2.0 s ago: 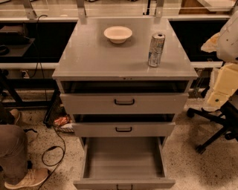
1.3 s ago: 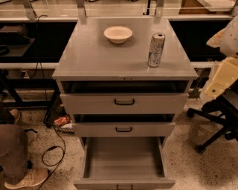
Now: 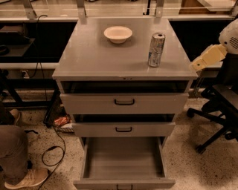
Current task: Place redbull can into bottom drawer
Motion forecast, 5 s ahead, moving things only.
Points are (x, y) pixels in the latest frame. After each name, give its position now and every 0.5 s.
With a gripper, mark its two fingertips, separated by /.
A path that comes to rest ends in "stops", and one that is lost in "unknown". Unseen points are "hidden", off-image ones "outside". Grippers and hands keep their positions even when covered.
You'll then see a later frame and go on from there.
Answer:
silver redbull can: (157, 50) (157, 50) (157, 50) (157, 50) (155, 50) (154, 51) (152, 51) (159, 53) (172, 55) (185, 73) (186, 82)
yellow-fingered robot gripper: (191, 69)/(205, 51) (176, 70)/(191, 52) (158, 68)/(174, 50) (148, 63)/(164, 45) (144, 59)/(157, 45) (143, 57)/(153, 46) (142, 55)/(148, 47) (149, 55)/(154, 48) (162, 59)/(167, 51) (175, 80)/(179, 69) (175, 88)/(179, 77)

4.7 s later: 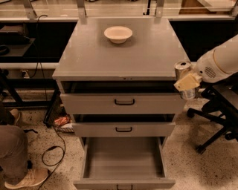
silver redbull can: (186, 80) (186, 82) (183, 100) (179, 126) (178, 138) (172, 148) (167, 155) (163, 161) (157, 163) (152, 164) (150, 164)
yellow-fingered robot gripper: (176, 87)/(179, 76) (175, 89)/(179, 78) (174, 106)/(177, 96) (172, 131)/(174, 122) (171, 144)/(172, 134) (165, 153)/(167, 144) (161, 160)/(162, 152) (156, 164)/(158, 157) (151, 166)/(153, 158) (147, 166)/(148, 160) (144, 167)/(146, 160)

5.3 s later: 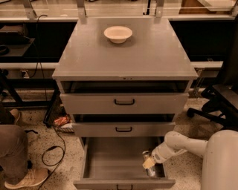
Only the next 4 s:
silver redbull can: (149, 164) (144, 161) (140, 161) (137, 161) (135, 162) (133, 164) (132, 165) (130, 166) (126, 166)
yellow-fingered robot gripper: (144, 167)/(145, 160) (139, 165)/(140, 158) (136, 165)/(136, 158) (133, 165)/(134, 159) (131, 167)/(131, 160) (130, 169)/(130, 163) (129, 170)/(129, 163) (127, 172)/(129, 162) (126, 174)/(129, 158)

